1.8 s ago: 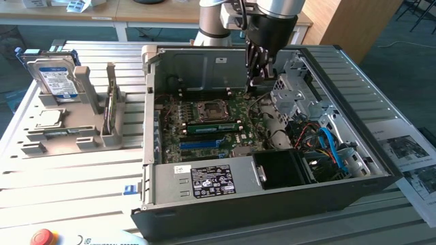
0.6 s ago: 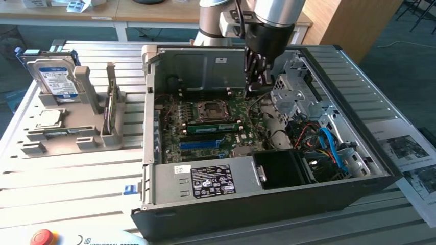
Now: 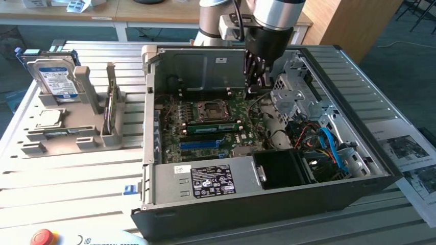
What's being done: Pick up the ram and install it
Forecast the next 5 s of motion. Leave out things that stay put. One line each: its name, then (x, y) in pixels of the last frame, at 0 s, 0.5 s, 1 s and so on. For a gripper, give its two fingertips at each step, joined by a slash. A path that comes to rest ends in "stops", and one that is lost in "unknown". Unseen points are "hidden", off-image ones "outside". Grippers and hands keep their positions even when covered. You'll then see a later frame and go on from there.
gripper: (247, 99)/(247, 99) (247, 101)/(247, 101) (246, 102)/(246, 103) (246, 104)/(246, 104) (245, 106)/(245, 106) (245, 108)/(245, 108) (244, 109)/(244, 109) (244, 111)/(244, 111) (243, 112)/(243, 112) (243, 114)/(243, 114) (242, 115)/(242, 116)

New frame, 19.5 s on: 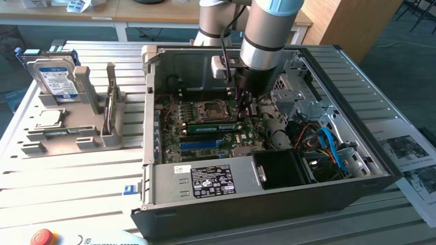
gripper: (238, 121)/(238, 121) (238, 121)/(238, 121) (235, 121)/(235, 122) (231, 122)/(231, 122) (227, 122)/(227, 122) (223, 122)/(223, 123) (219, 123)/(219, 123) (215, 123)/(215, 123) (212, 123)/(212, 123) stops

